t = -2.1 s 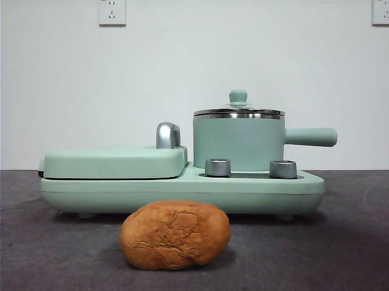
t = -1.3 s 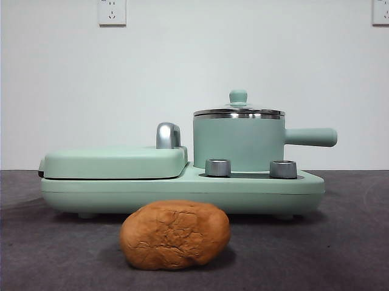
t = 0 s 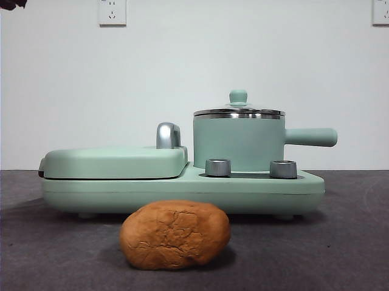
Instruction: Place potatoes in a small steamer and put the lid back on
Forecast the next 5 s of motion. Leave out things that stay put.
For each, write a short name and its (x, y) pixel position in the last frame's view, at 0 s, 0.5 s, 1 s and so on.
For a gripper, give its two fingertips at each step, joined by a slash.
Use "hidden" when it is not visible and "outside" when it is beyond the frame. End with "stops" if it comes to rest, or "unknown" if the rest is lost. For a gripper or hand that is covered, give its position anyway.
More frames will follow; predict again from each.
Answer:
glass lid with green knob: (239, 107) (239, 107) (239, 107) (239, 107) (239, 107) (239, 107) (239, 107) (239, 106) (237, 81) (220, 48) (187, 41)
left gripper: (12, 8)/(25, 6) (65, 29)/(79, 22) (129, 48)/(146, 43) (190, 56)/(207, 49) (226, 75)/(243, 71) (232, 96)/(250, 93) (233, 97)/(248, 95) (233, 96)/(248, 94) (230, 67)/(245, 64) (213, 32)/(230, 29) (181, 21)/(199, 19)

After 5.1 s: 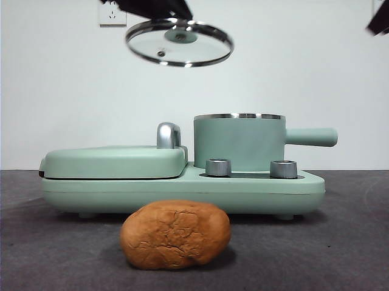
glass lid with green knob: (180, 41) (119, 35) (68, 8) (64, 10) (63, 11) stops
brown potato: (175, 235) (175, 235) (175, 235) (174, 235) (172, 236) (170, 237) (182, 204) (230, 81) (249, 31) (246, 76) hidden
left gripper: (174, 21)/(192, 18) (115, 13)/(135, 10) outside outside outside outside outside outside outside outside outside
right gripper: (369, 31)/(383, 33) (282, 66)/(293, 71) (206, 132)/(222, 130) (171, 198)/(192, 190) (170, 229)/(195, 216) (181, 241)/(203, 226) (202, 206)/(225, 195) (243, 68)/(275, 70) (253, 18)/(282, 24) (246, 68)/(270, 69) (241, 113)/(260, 112)

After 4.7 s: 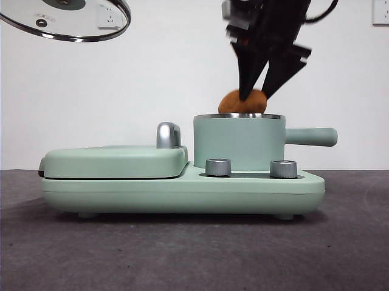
glass lid with green knob: (61, 13) (61, 13) (61, 13) (61, 13) (76, 12) (136, 25) (186, 61) (218, 83) (231, 93) (237, 99) (239, 104)
left gripper: outside outside outside outside outside (140, 9)/(159, 5) (176, 46)/(194, 40) (211, 69)/(227, 65) (223, 80)/(239, 76) (229, 86)/(244, 82) (231, 93)/(247, 90)
right gripper: (243, 99)/(264, 99) (239, 124)/(256, 124) (238, 61)/(259, 65) outside outside outside outside outside outside outside outside

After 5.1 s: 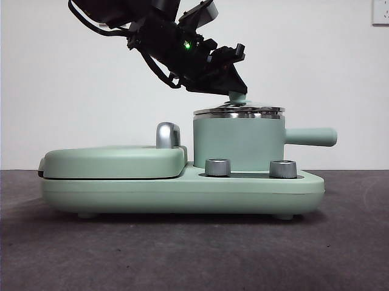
left gripper: (231, 95)/(247, 92) (232, 97)/(247, 95) (229, 89)/(249, 85) (216, 59)/(238, 48) (167, 35)/(189, 15) (84, 35)/(108, 10) (21, 32)/(42, 6) (0, 27)/(4, 3) (0, 25)/(4, 1) outside outside

